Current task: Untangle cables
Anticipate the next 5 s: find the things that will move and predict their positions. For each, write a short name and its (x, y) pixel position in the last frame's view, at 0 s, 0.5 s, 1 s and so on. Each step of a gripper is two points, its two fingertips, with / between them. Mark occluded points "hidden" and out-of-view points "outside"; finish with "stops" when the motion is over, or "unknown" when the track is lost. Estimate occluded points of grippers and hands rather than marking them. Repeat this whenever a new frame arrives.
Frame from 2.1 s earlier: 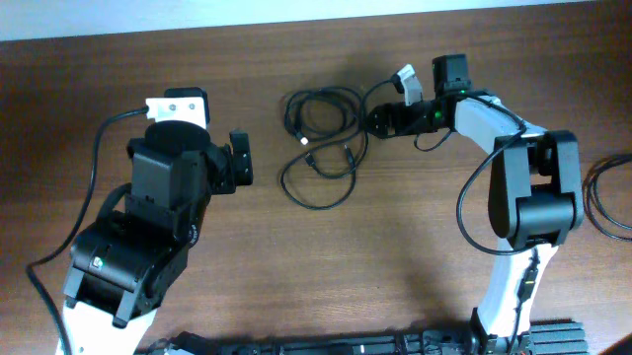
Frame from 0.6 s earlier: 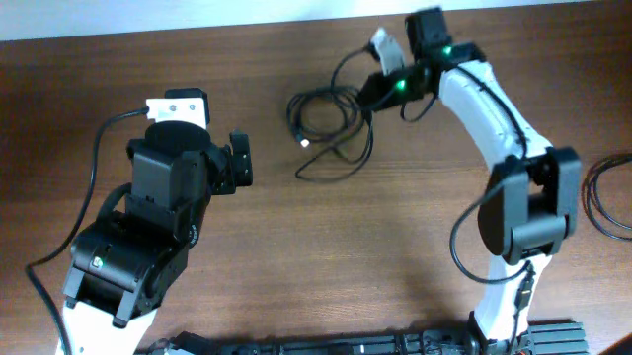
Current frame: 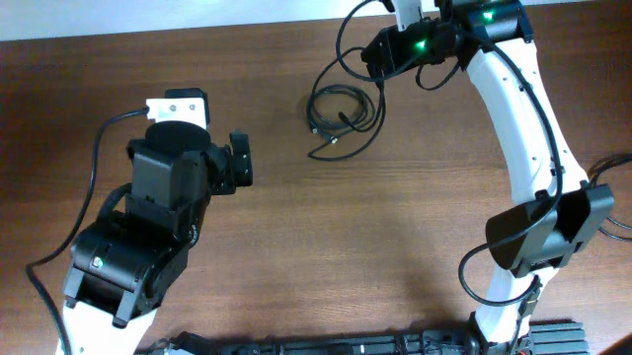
black cable with silver USB plug: (342, 106) (344, 97) (345, 108) (345, 113) (343, 114) (342, 114) (352, 102) (371, 71) (407, 79) (444, 81) (478, 101)
black cable with small plugs: (346, 118) (351, 101) (363, 138) (367, 153) (367, 153) (367, 153) (367, 152) (369, 150) (383, 159) (388, 160) (393, 166)
robot's right gripper: (365, 56)/(366, 56) (362, 16)/(367, 13) (372, 42)/(391, 32) (373, 104)/(399, 95) (368, 117)/(388, 112) (380, 113)/(381, 113) (390, 73)/(390, 73) outside outside outside (597, 21)/(597, 21)

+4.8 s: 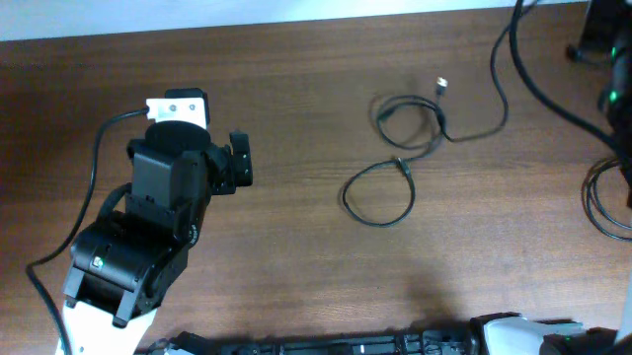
black cable with silver USB plug: (474, 89) (484, 118) (452, 112) (434, 105) (437, 97) (440, 89) (442, 82) (443, 75) (417, 36) (397, 48) (375, 50)
black cable with small plugs: (392, 166) (395, 168) (381, 187) (373, 199) (372, 199) (371, 198) (371, 191) (371, 183) (334, 113) (281, 83) (224, 80)
robot's left gripper: (170, 138)/(237, 135) (170, 138)/(237, 135) (170, 138)/(237, 135) (170, 138)/(237, 135) (226, 125)/(285, 132) (335, 141)/(356, 178) (381, 149)/(388, 191) (387, 162)/(387, 162) (288, 53)/(288, 53) (228, 63)/(228, 63) (157, 64)/(157, 64)
robot's right gripper: outside (547, 27)/(548, 27) outside outside outside outside outside outside outside outside outside

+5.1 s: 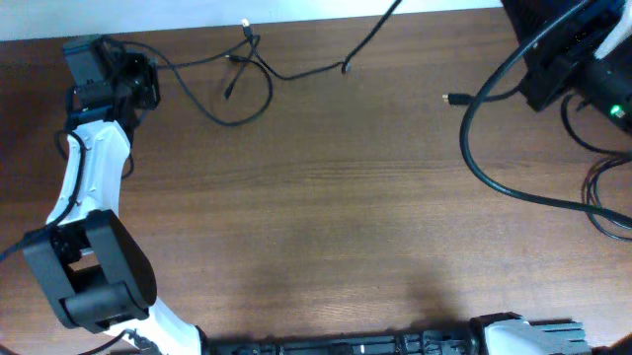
black cable with silver USB plug: (370, 49) (381, 85) (420, 110) (479, 57) hidden (600, 81) (598, 81) (593, 96) (584, 106) (572, 106) (572, 106)
black cable with small plugs: (212, 79) (221, 54) (259, 52) (292, 77) (308, 102) (303, 104) (298, 107) (298, 108) (300, 108) (313, 115) (343, 144)
robot's left gripper: (156, 60)/(156, 60) outside outside (289, 42)/(289, 42) (289, 99)/(289, 99) (272, 85)/(272, 85) (279, 87)/(279, 87) (278, 90)/(278, 90) (278, 90)/(278, 90) (308, 98)/(308, 98) (316, 107)/(316, 107)
robot's right gripper: outside (445, 14)/(445, 13) outside outside outside outside outside outside outside (569, 55)/(606, 67) (449, 68)/(472, 48)

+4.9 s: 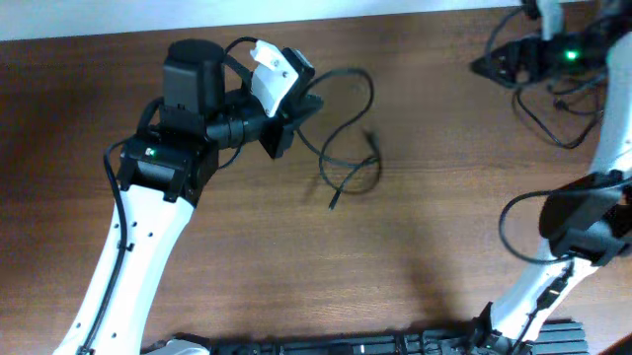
black cable with small plugs: (344, 143) (341, 148) (345, 154) (373, 102) (458, 41) (479, 55) (481, 87) (478, 111) stops
robot's left gripper: (320, 103)/(320, 103) (310, 107)/(310, 107) (324, 116)/(324, 116) (312, 92)/(339, 143) (312, 94)/(338, 146) (311, 94)/(338, 146) (311, 95)/(338, 146) (276, 90)/(319, 125) (234, 85)/(288, 104) (224, 90)/(279, 107) (224, 90)/(279, 107)
robot's right gripper: (470, 66)/(495, 52) (376, 116)/(382, 67) (349, 107)/(349, 107) (401, 34)/(401, 34) outside outside outside (493, 24)/(546, 23) (491, 38)/(551, 33) (468, 55)/(528, 46) (468, 56)/(528, 46)

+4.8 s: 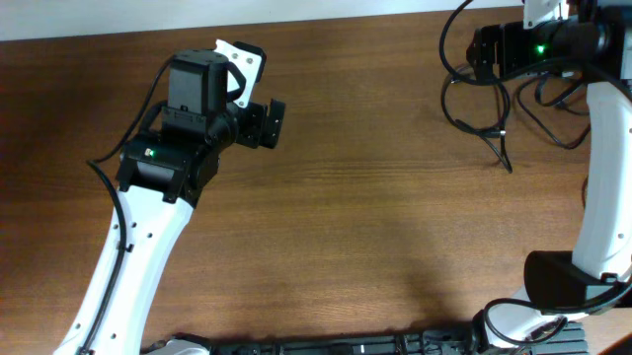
robot's left gripper: (224, 90)/(279, 107) (218, 121)/(272, 138) (218, 172)/(269, 187) (200, 171)/(253, 180) (148, 190)/(204, 184) (140, 211)/(194, 199) (154, 215)/(207, 207) stops
robot's right gripper: (468, 56)/(528, 46) (468, 56)/(528, 46) (468, 56)/(527, 46) (468, 56)/(528, 46) (468, 56)/(528, 46) (468, 56)/(528, 46) (468, 56)/(528, 46) (468, 56)/(528, 46) (468, 56)/(528, 46) (471, 44)/(534, 33) (451, 102)/(506, 89)

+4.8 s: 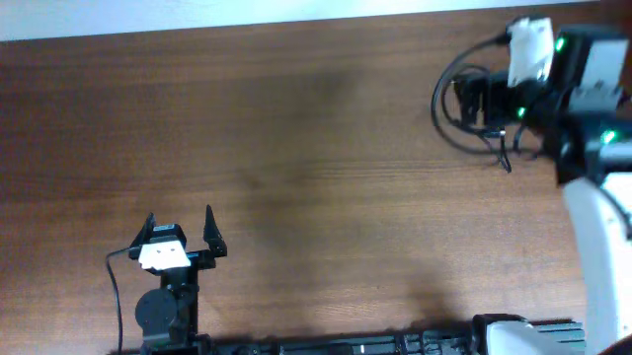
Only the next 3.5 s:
robot's right gripper: (455, 88)/(511, 75) (451, 113)/(510, 98) (447, 166)/(505, 152) (439, 192)/(491, 181) (456, 191)/(510, 188) stops

